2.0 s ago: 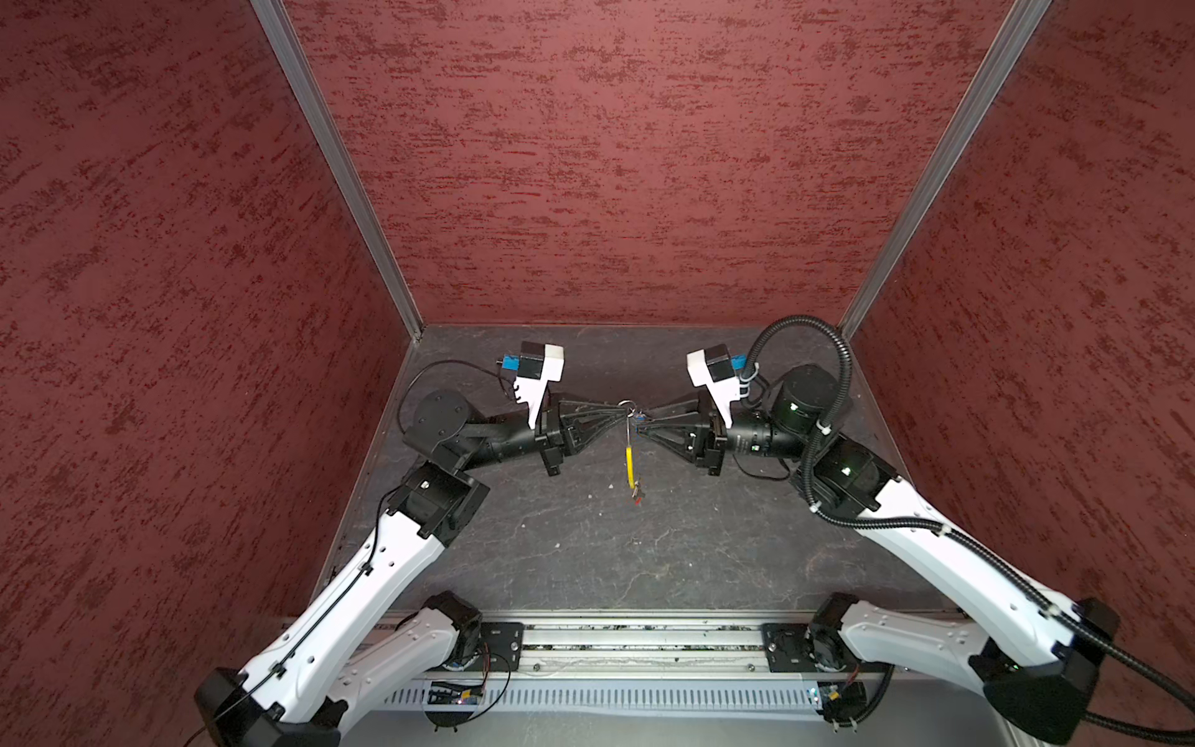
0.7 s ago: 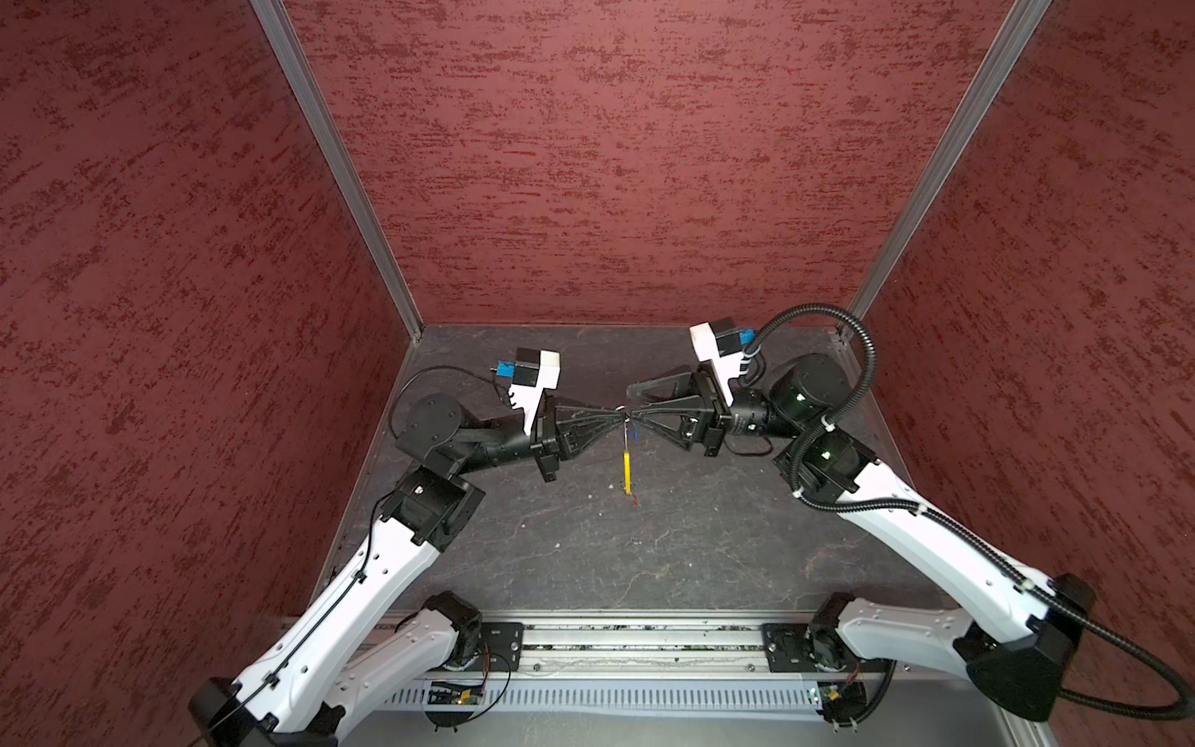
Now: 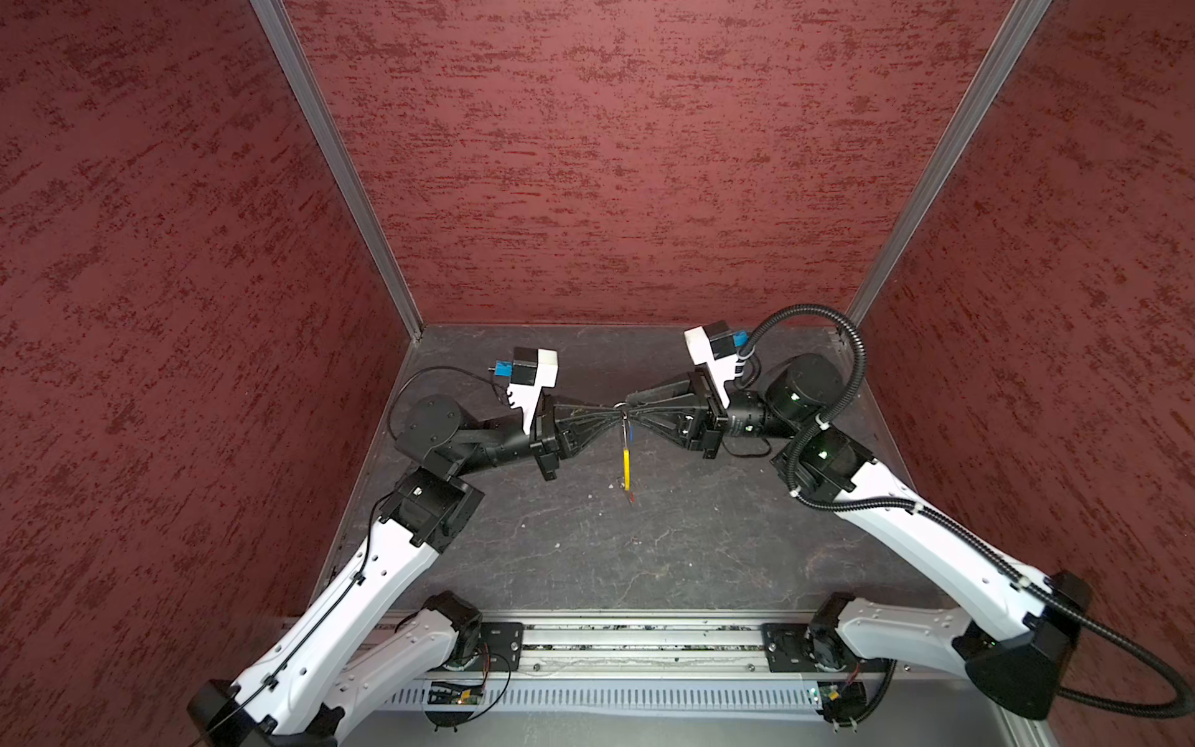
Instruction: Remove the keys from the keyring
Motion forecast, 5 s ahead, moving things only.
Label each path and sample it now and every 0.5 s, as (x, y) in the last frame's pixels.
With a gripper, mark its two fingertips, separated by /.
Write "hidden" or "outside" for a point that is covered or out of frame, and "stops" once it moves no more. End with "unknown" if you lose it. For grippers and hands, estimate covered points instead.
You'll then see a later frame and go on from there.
blue-headed key: (629, 431) (627, 431) (629, 431) (634, 433) (638, 436) (644, 444) (648, 450) (650, 454) (650, 453) (647, 451) (636, 446)
red-headed key: (629, 491) (616, 495) (616, 499) (613, 496) (588, 491) (605, 500) (610, 505) (601, 503) (612, 505) stops
robot's left gripper: (620, 414)/(620, 414) (619, 415)/(619, 415) (619, 415)/(619, 415) (618, 413)/(618, 413) (616, 405)/(620, 422) (603, 394)/(608, 410) (621, 415)/(623, 427) stops
robot's right gripper: (628, 412)/(626, 400) (626, 414)/(625, 397) (627, 413)/(626, 404) (623, 415)/(622, 411) (623, 416)/(623, 415) (627, 426)/(627, 426) (631, 435)/(631, 435) (631, 438)/(631, 438) (631, 434)/(631, 434) (631, 430)/(631, 426) (631, 434)/(633, 413)

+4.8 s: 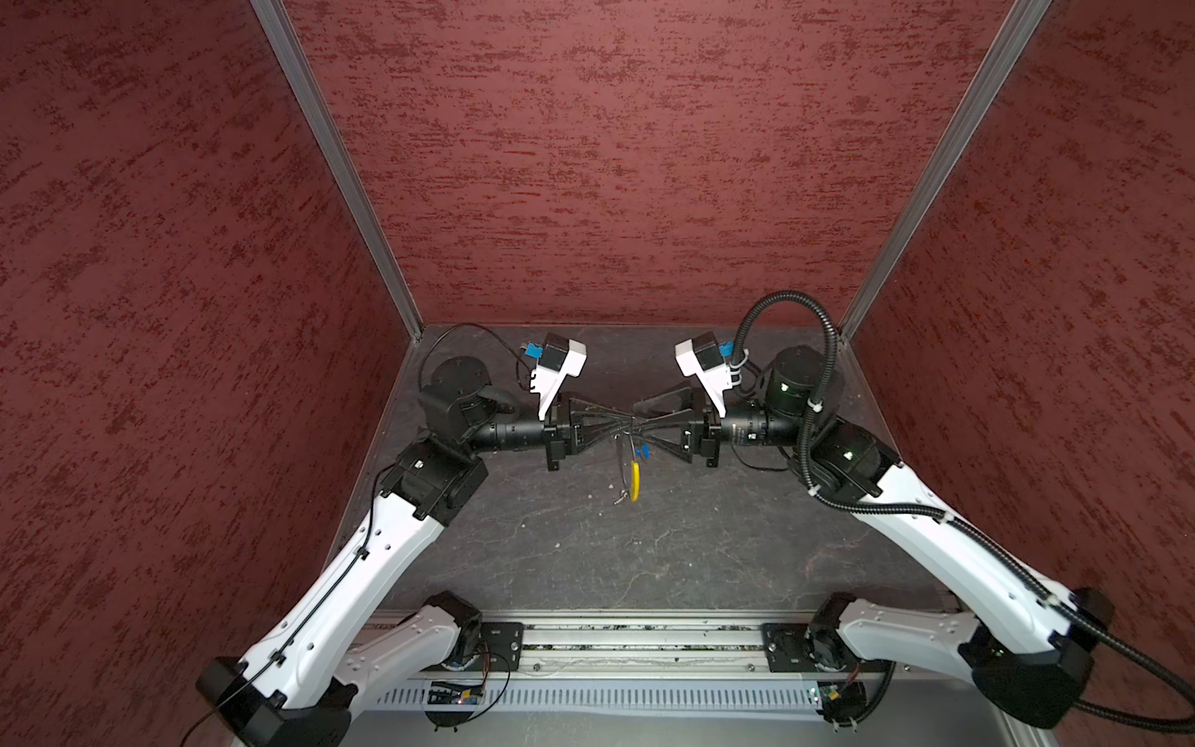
blue-headed key: (642, 450) (627, 439) (625, 438) (623, 438) stops
red-headed key: (620, 499) (609, 514) (613, 508) (619, 500) (634, 476) (618, 500) (602, 509) (603, 498) (607, 495) stops
robot's left gripper: (630, 420)/(630, 420) (625, 417)/(625, 417) (622, 409)/(622, 409) (622, 404)/(622, 404) (621, 405)/(621, 405) (618, 411)/(618, 411) (619, 415)/(619, 415) (616, 412)/(616, 412) (616, 412)/(616, 412) (615, 410)/(615, 410) (606, 397)/(613, 421)
robot's right gripper: (632, 430)/(633, 410) (631, 440)/(633, 418) (629, 441)/(629, 423) (624, 433)/(624, 433) (616, 438)/(616, 438) (632, 445)/(634, 419) (622, 421)/(624, 400) (621, 419)/(621, 408) (620, 419)/(620, 413) (618, 419)/(618, 418) (621, 431)/(621, 431)

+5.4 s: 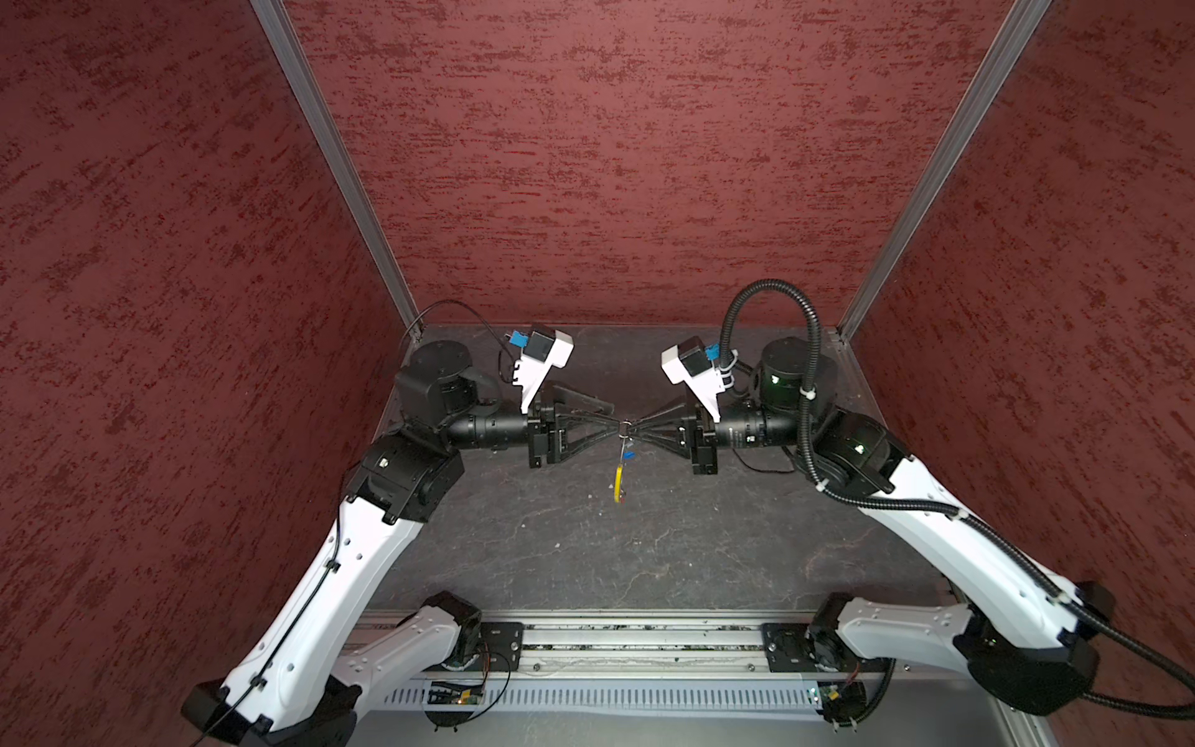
large keyring with yellow sleeve: (620, 463) (622, 469) (624, 476) (625, 469) (618, 453) (611, 438) (609, 434) (608, 436) (607, 439) (599, 444) (609, 441)
blue-headed key: (627, 454) (631, 459) (629, 463) (631, 459) (623, 443) (622, 430) (620, 424) (614, 426) (607, 428) (618, 426) (620, 428)
red-headed key: (616, 499) (614, 508) (622, 532) (622, 508) (616, 492) (604, 467) (603, 465) (604, 476) (605, 487) (584, 514) (612, 480)
robot's left gripper: (613, 410)/(617, 426) (620, 433)/(622, 440) (624, 438)/(625, 442) (624, 436)/(624, 436) (619, 417)/(619, 417) (617, 403)/(617, 403) (618, 401)/(618, 401) (616, 398)/(616, 398) stops
robot's right gripper: (628, 432)/(628, 432) (627, 438)/(627, 438) (627, 438)/(627, 438) (625, 435)/(627, 426) (641, 435)/(645, 409) (633, 435)/(634, 410) (623, 429)/(623, 421) (612, 429)/(612, 428) (610, 436)/(611, 423) (630, 412)/(634, 385) (615, 403)/(616, 389)

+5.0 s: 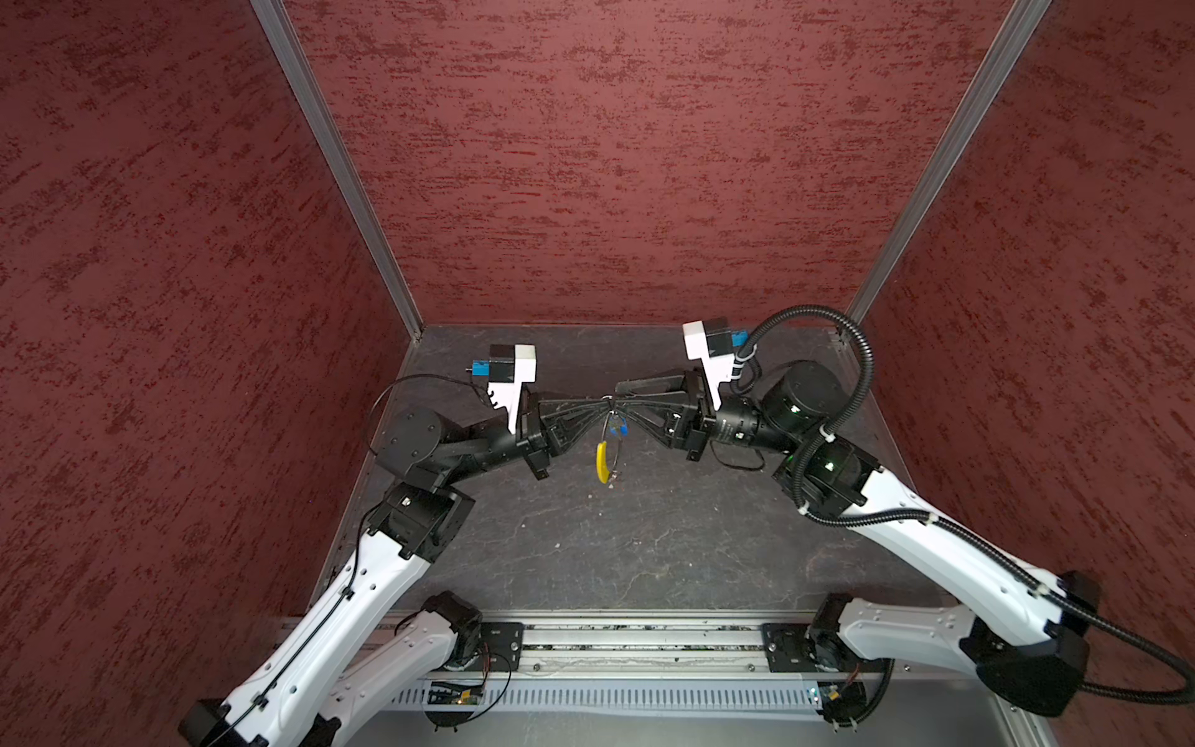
large keyring with yellow sleeve: (609, 441) (605, 439) (603, 443) (612, 454) (619, 469) (621, 472) (620, 466) (620, 461) (624, 458) (624, 450) (620, 444)
blue-headed key: (620, 428) (611, 430) (614, 432) (627, 443) (628, 458) (630, 459) (629, 457) (631, 454) (629, 443) stops
red-headed key: (612, 480) (612, 489) (605, 500) (607, 506) (621, 516) (624, 516) (617, 501) (616, 493) (624, 510) (622, 497) (612, 484)
robot's left gripper: (608, 403)/(608, 403) (607, 401)/(607, 401) (607, 401)/(607, 401) (594, 390)/(602, 413) (613, 415)/(616, 428) (618, 427)/(620, 435) (619, 431)/(620, 434) (619, 427)/(619, 427) (616, 415)/(616, 415) stops
robot's right gripper: (615, 403)/(616, 389) (612, 405)/(613, 399) (611, 404)/(611, 404) (624, 419)/(624, 419) (626, 435)/(626, 435) (625, 434)/(625, 434) (624, 431)/(624, 431) (623, 429)/(624, 422) (633, 436)/(637, 408) (629, 431)/(631, 412) (629, 427)/(629, 427)

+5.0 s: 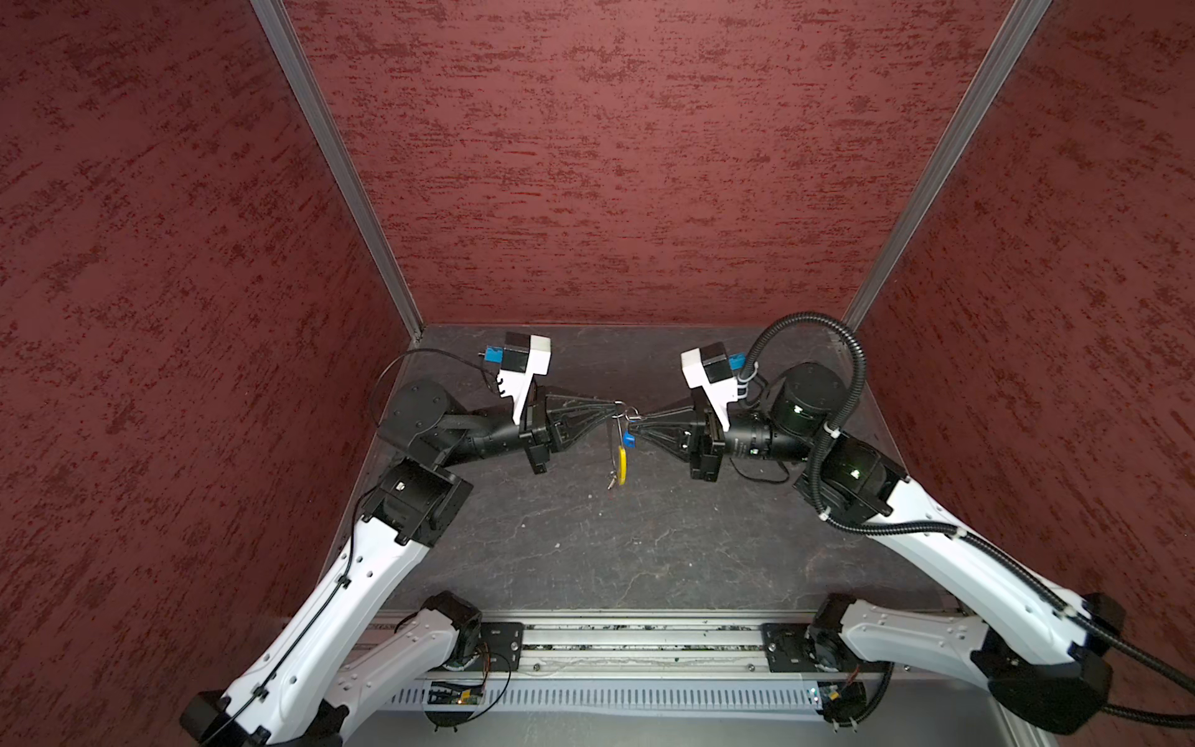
red-headed key: (612, 484) (609, 497) (605, 493) (609, 490) (604, 491) (615, 506) (611, 505) (610, 489) (616, 512) (615, 512) (614, 499)
robot's left gripper: (615, 406)/(615, 406) (615, 405)/(615, 405) (615, 405)/(615, 405) (614, 409)/(614, 409) (610, 407)/(610, 407) (611, 408)/(611, 408) (611, 408)/(611, 408) (610, 408)/(610, 408) (611, 408)/(611, 408) (609, 398)/(614, 423) (614, 406)/(621, 430)
robot's right gripper: (629, 427)/(629, 427) (617, 433)/(617, 432) (612, 435)/(612, 435) (605, 440)/(605, 440) (615, 450)/(618, 430) (628, 410)/(633, 387) (620, 422)/(620, 407) (617, 420)/(617, 413) (614, 414)/(614, 414) (620, 426)/(620, 426) (632, 435)/(632, 435)

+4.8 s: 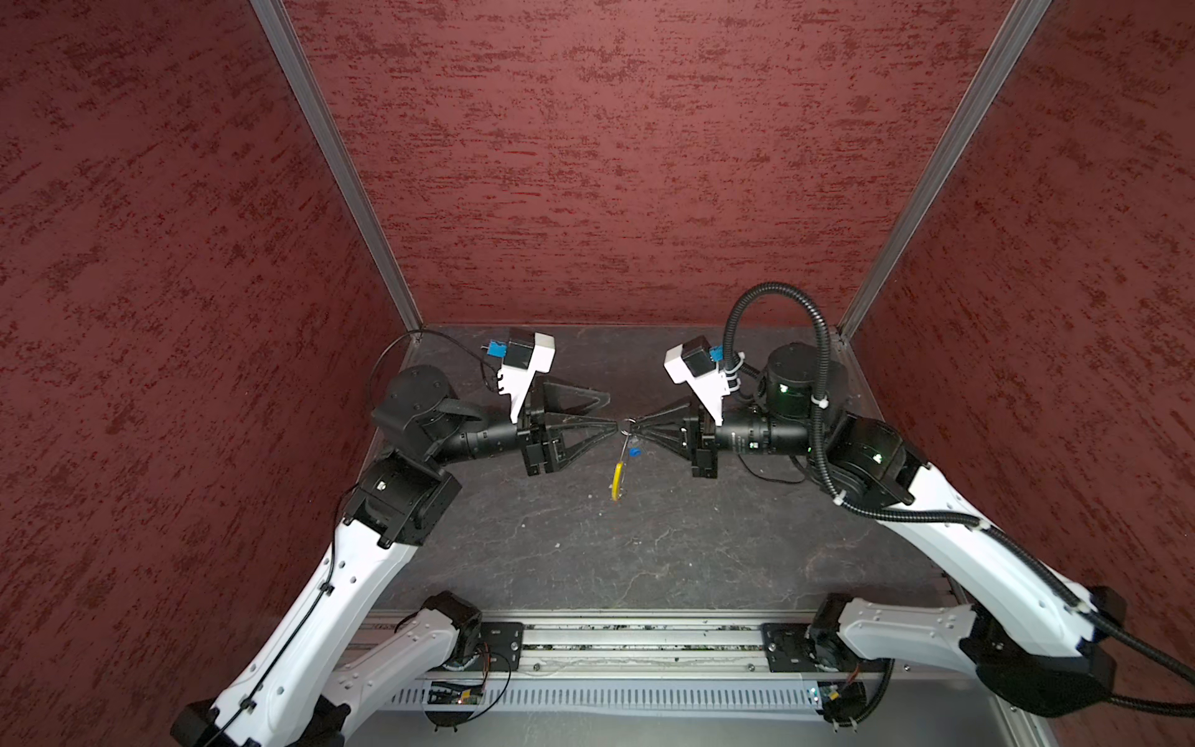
red-headed key: (612, 491) (615, 510) (622, 508) (622, 511) (625, 522) (628, 509) (615, 499) (618, 500) (621, 502) (616, 512) (616, 495)
robot's left gripper: (609, 398)/(615, 425) (619, 421)/(623, 434) (624, 430)/(625, 435) (625, 432)/(625, 434) (625, 432)/(625, 433) (624, 428)/(624, 428) (613, 421)/(613, 421) (616, 418)/(616, 418) (616, 422)/(616, 422) (614, 414)/(614, 414) (612, 405)/(612, 405)
robot's right gripper: (631, 429)/(631, 429) (632, 438)/(632, 438) (631, 439)/(631, 439) (631, 435)/(631, 435) (631, 434)/(631, 434) (630, 427)/(632, 422) (644, 441)/(652, 409) (624, 448)/(629, 416) (625, 443)/(626, 429) stops

